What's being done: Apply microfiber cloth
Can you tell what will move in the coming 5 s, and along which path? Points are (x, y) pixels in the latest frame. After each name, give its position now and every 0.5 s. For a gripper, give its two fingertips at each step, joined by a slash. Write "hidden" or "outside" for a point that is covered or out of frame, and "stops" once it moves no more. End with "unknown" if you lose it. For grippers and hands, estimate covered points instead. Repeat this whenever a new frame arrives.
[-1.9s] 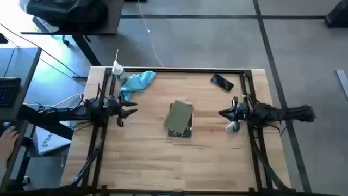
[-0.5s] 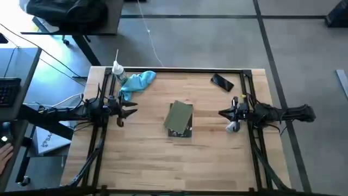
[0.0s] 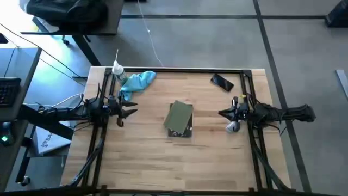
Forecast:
left gripper: (138, 104)/(138, 110) (138, 104)/(138, 110) (138, 104)/(138, 110) (138, 105)/(138, 110) (136, 99)/(136, 104) (137, 98)/(137, 102) (140, 99)/(139, 104) (143, 102)/(142, 108) (146, 98)/(146, 106) (146, 93)/(148, 101) (146, 91)/(147, 99)
right gripper: (219, 112)/(219, 113) (219, 112)/(219, 113) (219, 112)/(219, 113) (219, 112)/(219, 113) (219, 112)/(219, 113) (219, 112)/(219, 113) (219, 112)/(219, 113) (219, 112)/(219, 113) (220, 110)/(220, 112) (222, 107)/(222, 109) (224, 105)/(224, 107)

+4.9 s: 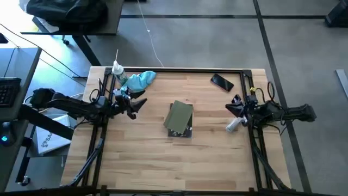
blue microfiber cloth: (136, 84) (136, 84) (136, 84) (136, 84) (136, 84) (135, 84) (134, 85) (147, 91) (164, 97) (179, 105) (192, 118)
left gripper: (146, 91)/(147, 99) (146, 91)/(147, 99) (148, 95)/(150, 103) (152, 95)/(156, 102) (154, 87)/(157, 93) (150, 82)/(155, 89) (146, 79)/(151, 85) (156, 85)/(160, 90) (169, 94)/(171, 98) (183, 103)/(184, 106) (199, 116)/(198, 119)
right gripper: (226, 105)/(226, 107) (215, 106)/(216, 110) (206, 101)/(204, 106) (209, 88)/(205, 92) (208, 87)/(204, 91) (207, 90)/(203, 93) (206, 92)/(202, 96) (205, 93)/(202, 96) (205, 93)/(202, 96) (206, 93)/(203, 97) (211, 96)/(208, 100)

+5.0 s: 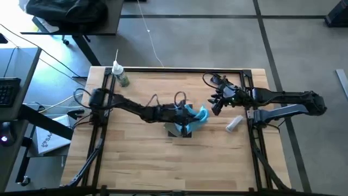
blue microfiber cloth: (192, 118) (181, 117) (158, 117) (147, 119) (157, 123) (139, 121) (142, 122) stops
olive green notebook: (178, 120) (170, 119) (150, 115) (126, 112) stops
dark patterned book: (181, 120) (171, 118) (151, 116) (130, 113) stops
smartphone with pink back: (222, 83) (222, 83) (222, 83) (222, 83) (222, 83) (222, 83) (222, 83) (223, 83) (206, 95) (177, 118) (168, 134)
left gripper: (199, 116)/(198, 119) (186, 118)/(185, 121) (162, 120)/(161, 122) (150, 123)/(149, 126) (157, 122)/(155, 127) (138, 108)/(134, 118) (141, 111)/(136, 122) (149, 112)/(143, 123) (158, 107)/(155, 118) (166, 105)/(164, 115) (164, 124)/(157, 137)
right gripper: (211, 96)/(208, 100) (210, 95)/(207, 99) (207, 96)/(203, 100) (200, 97)/(197, 101) (197, 95)/(194, 101) (199, 91)/(195, 97) (215, 80)/(211, 89) (223, 79)/(219, 86) (209, 91)/(208, 97) (182, 113)/(184, 117) (175, 130)/(176, 134)

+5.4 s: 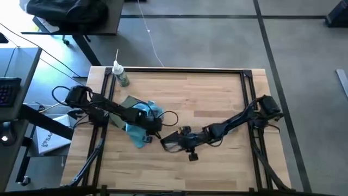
smartphone with pink back: (172, 141) (172, 140) (171, 140) (171, 139) (171, 136) (171, 134) (171, 130) (174, 120) (178, 108) (182, 100) (184, 100)
left gripper: (161, 126)/(154, 138) (164, 130)/(159, 143) (166, 131)/(161, 144) (167, 132)/(162, 144) (169, 132)/(164, 144) (173, 131)/(167, 144) (170, 126)/(167, 136) (163, 117)/(163, 123) (150, 101)/(152, 107) (129, 78)/(135, 86) (117, 65)/(126, 73)
right gripper: (174, 138)/(176, 143) (173, 138)/(175, 143) (170, 137)/(173, 142) (169, 137)/(171, 142) (169, 135)/(171, 139) (169, 133)/(171, 138) (171, 130)/(172, 134) (175, 120)/(175, 123) (179, 108)/(179, 110) (183, 99)/(182, 102) (184, 99)/(183, 101)

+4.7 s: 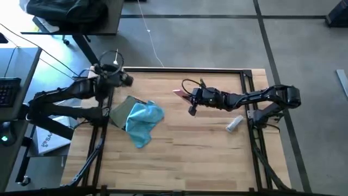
smartphone with pink back: (184, 96) (184, 102) (185, 103) (184, 104) (184, 104) (184, 105) (184, 106) (186, 107) (187, 109) (189, 114) (192, 117)
left gripper: (120, 68)/(127, 76) (115, 64)/(125, 70) (115, 63)/(124, 69) (116, 64)/(123, 68) (117, 65)/(123, 68) (117, 65)/(122, 68) (117, 63)/(125, 68) (114, 61)/(125, 65) (114, 63)/(124, 66) (115, 64)/(123, 67) (116, 65)/(123, 68)
right gripper: (184, 95)/(183, 97) (184, 101)/(183, 104) (185, 103)/(184, 105) (184, 104)/(183, 106) (184, 104)/(183, 107) (184, 105)/(183, 107) (185, 105)/(184, 108) (186, 107)/(185, 109) (187, 109)/(186, 111) (189, 113)/(188, 116) (192, 117)/(191, 119)

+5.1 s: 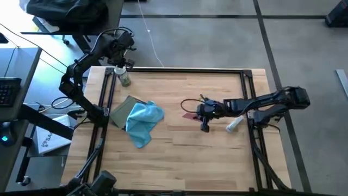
smartphone with pink back: (193, 117) (199, 105) (202, 98) (202, 95) (192, 95) (186, 95) (185, 97) (185, 101) (186, 104) (186, 106) (187, 107)
spray bottle with white top: (122, 75) (134, 81) (154, 99) (169, 120) (163, 130) stops
left gripper: (116, 65)/(123, 68) (127, 74)/(133, 73) (149, 94)/(148, 95) (165, 113)/(160, 118) (164, 121)/(158, 126) (164, 122)/(159, 127) (166, 121)/(158, 130) (166, 121)/(158, 134) (165, 123)/(159, 138) stops
right gripper: (194, 117)/(192, 119) (200, 105)/(199, 107) (203, 98)/(201, 100) (203, 95)/(201, 97) (193, 94)/(191, 96) (187, 94)/(185, 96) (185, 97)/(184, 99) (186, 101)/(184, 103) (186, 103)/(185, 105) (187, 105)/(185, 108) (188, 107)/(186, 109)

